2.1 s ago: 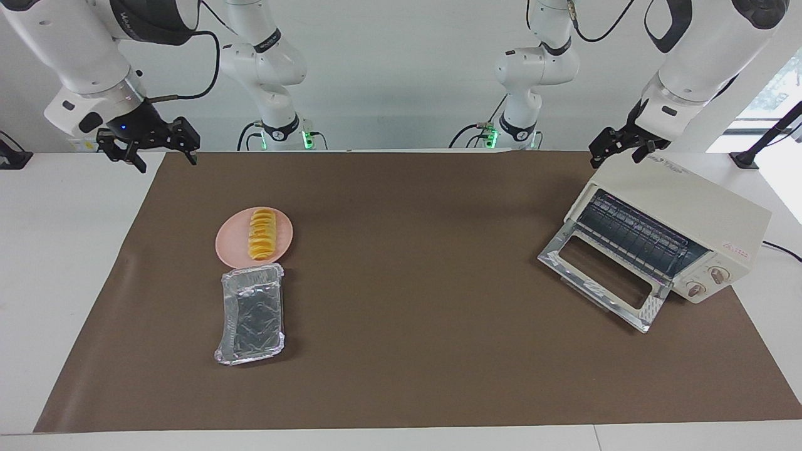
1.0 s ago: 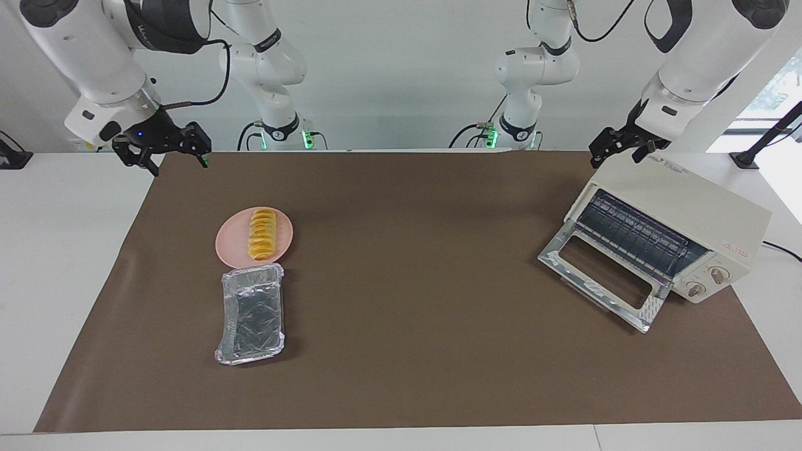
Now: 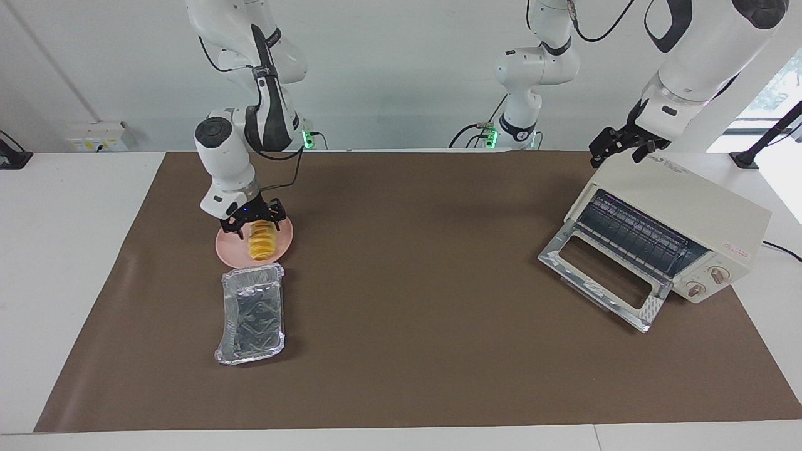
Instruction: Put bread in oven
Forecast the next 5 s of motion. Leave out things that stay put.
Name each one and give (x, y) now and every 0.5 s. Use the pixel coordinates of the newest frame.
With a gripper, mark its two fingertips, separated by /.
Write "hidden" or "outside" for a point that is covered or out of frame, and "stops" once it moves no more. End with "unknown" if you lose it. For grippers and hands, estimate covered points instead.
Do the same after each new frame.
yellow bread loaf: (262, 234) (262, 234) (263, 236) (260, 234) (237, 250) (252, 300) (257, 313) stops
robot's right gripper: (242, 237)/(275, 229) (248, 240)/(279, 232) (261, 239)/(267, 238) (254, 235)/(258, 234) (234, 252)/(238, 251) (247, 297)/(251, 295) (254, 326)/(258, 325) (245, 324)/(260, 320) (204, 315)/(246, 303) (194, 327)/(235, 314) (213, 326)/(236, 320)

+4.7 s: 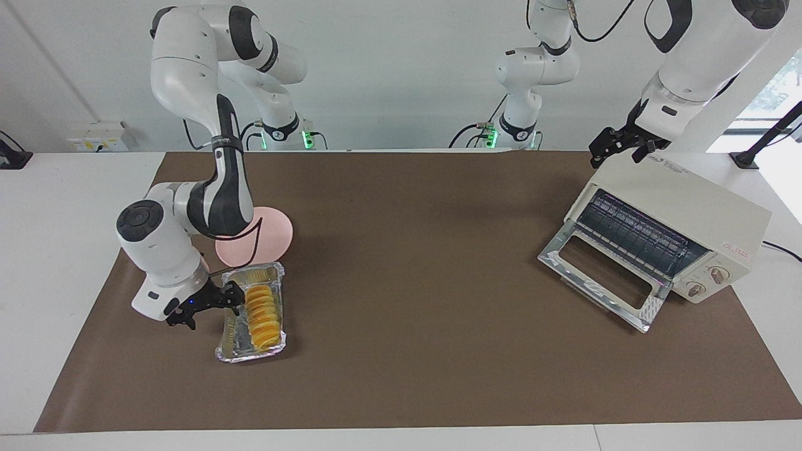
yellow bread loaf: (262, 316) (262, 316) (261, 307) (290, 278) (387, 245) (444, 245) (446, 252) (442, 254) stops
aluminium foil tray: (252, 312) (251, 312) (253, 304) (283, 274) (384, 239) (443, 239) (446, 247) (441, 248) stops
robot's right gripper: (199, 326)/(237, 314) (223, 324)/(233, 321) (224, 317)/(225, 317) (250, 284)/(251, 283) (360, 245)/(361, 245) (415, 249)/(416, 249) (416, 254)/(417, 254) (388, 246)/(417, 250) (291, 237)/(332, 236) (216, 211)/(260, 203) (193, 159)/(240, 153)

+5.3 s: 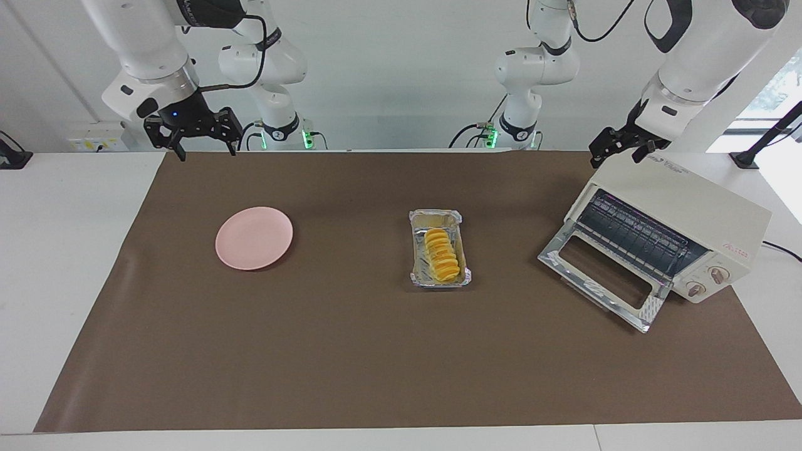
yellow bread loaf: (440, 254) (440, 254) (440, 254) (440, 254) (440, 254) (448, 254) (548, 259) (608, 255) (630, 243) (633, 235) (634, 233)
aluminium foil tray: (439, 248) (439, 248) (439, 248) (439, 248) (439, 248) (445, 249) (544, 254) (606, 254) (628, 243) (631, 235) (633, 233)
robot's left gripper: (597, 165)/(636, 159) (597, 165)/(636, 159) (544, 173)/(584, 170) (414, 240)/(450, 239) (403, 259)/(426, 257) (419, 260)/(420, 260) (518, 270)/(519, 270) (606, 274)/(606, 274) (625, 264)/(625, 264) (624, 252)/(624, 252) (621, 254)/(625, 249)

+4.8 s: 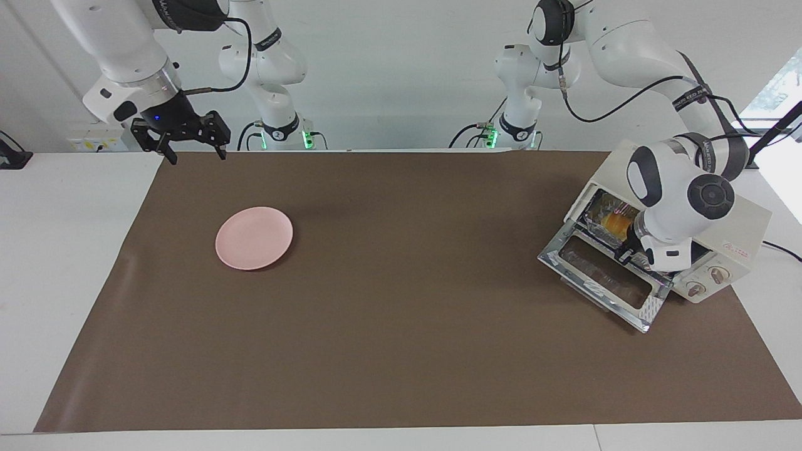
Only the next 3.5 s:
robot's left gripper: (622, 251)/(623, 251) (621, 260)/(636, 243) (642, 260)/(671, 236) (636, 181)/(674, 171) (611, 163)/(651, 158) (601, 165)/(640, 162) (596, 165)/(635, 163) (588, 168)/(629, 167)

